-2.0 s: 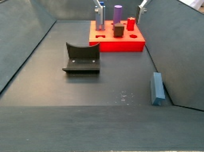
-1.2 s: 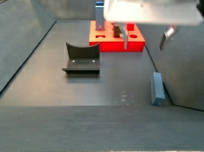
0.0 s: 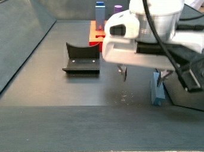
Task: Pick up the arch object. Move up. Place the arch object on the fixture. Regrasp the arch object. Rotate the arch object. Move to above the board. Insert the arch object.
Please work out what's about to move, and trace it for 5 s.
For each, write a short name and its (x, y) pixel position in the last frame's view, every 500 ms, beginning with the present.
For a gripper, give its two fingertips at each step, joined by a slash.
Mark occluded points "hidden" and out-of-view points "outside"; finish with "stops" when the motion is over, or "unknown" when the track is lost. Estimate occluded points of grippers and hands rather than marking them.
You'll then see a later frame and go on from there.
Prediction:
blue arch block: (158, 89) (158, 89) (161, 90) (161, 90) (160, 90) (154, 88) (148, 87) (150, 85) (154, 76) (158, 65) (161, 51)
gripper: (126, 80)/(156, 84) (126, 83)/(156, 87) (136, 77)/(167, 82) (142, 87)/(173, 92) (135, 93)/(165, 98) (143, 96)/(156, 98) (140, 95)/(153, 98) (141, 95)/(155, 97) (145, 85)/(160, 88) (148, 74)/(164, 77) (153, 60)/(171, 63)

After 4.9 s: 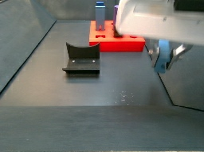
blue arch block: (163, 55) (153, 39) (138, 27) (117, 22) (101, 17) (91, 13) (83, 12) (82, 22) (82, 37) (82, 50) (83, 53)
gripper: (152, 63)/(169, 66) (158, 46)/(178, 49) (128, 35)/(144, 35) (108, 28)/(121, 29) (95, 26)/(107, 27) (84, 21)/(97, 21) (76, 20)/(89, 19) (76, 26)/(88, 26) (78, 45)/(89, 45) (78, 61)/(88, 61) (70, 62)/(93, 62)

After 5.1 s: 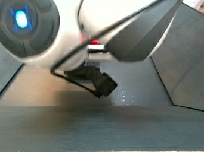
gripper: (70, 60)/(93, 60) (66, 45)/(92, 45) (65, 33)/(91, 32) (66, 6)/(93, 4) (67, 6)/(93, 3) (67, 7)/(94, 4) (67, 6)/(95, 4) (67, 5)/(95, 3) (66, 5)/(95, 2) (71, 26)/(97, 23) (72, 43)/(96, 41)

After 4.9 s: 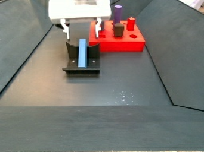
blue arch block: (83, 53) (83, 53) (83, 53) (89, 49) (104, 33) (115, 23) (125, 14) (136, 4) (133, 6) stops
gripper: (72, 40)/(96, 38) (72, 50)/(95, 49) (72, 51)/(95, 50) (83, 46)/(94, 45) (96, 30)/(108, 30) (112, 10)/(126, 10) outside outside outside outside outside

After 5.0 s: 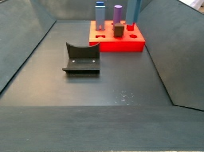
blue arch block: (134, 6) (134, 6) (134, 6) (134, 6) (133, 18) (130, 34) (127, 48) (127, 52) stops
gripper: outside outside outside outside (131, 12)/(133, 16) (128, 29)/(130, 34) (126, 44)/(127, 49) (125, 45)/(127, 50) (125, 36)/(129, 47) (126, 25)/(133, 35) (123, 26)/(137, 35)

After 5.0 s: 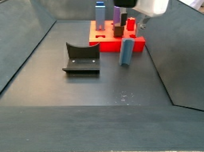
blue arch block: (127, 52) (127, 52) (127, 52) (127, 52) (127, 51) (128, 51) (129, 48) (132, 31) (137, 11) (142, 1) hidden
gripper: (123, 26)/(137, 35) (120, 27)/(140, 34) (118, 28)/(142, 33) (117, 30)/(142, 31) (117, 34)/(142, 34) (116, 48)/(139, 48) (122, 47)/(132, 47) (126, 31)/(136, 31) (130, 11)/(142, 12) outside outside

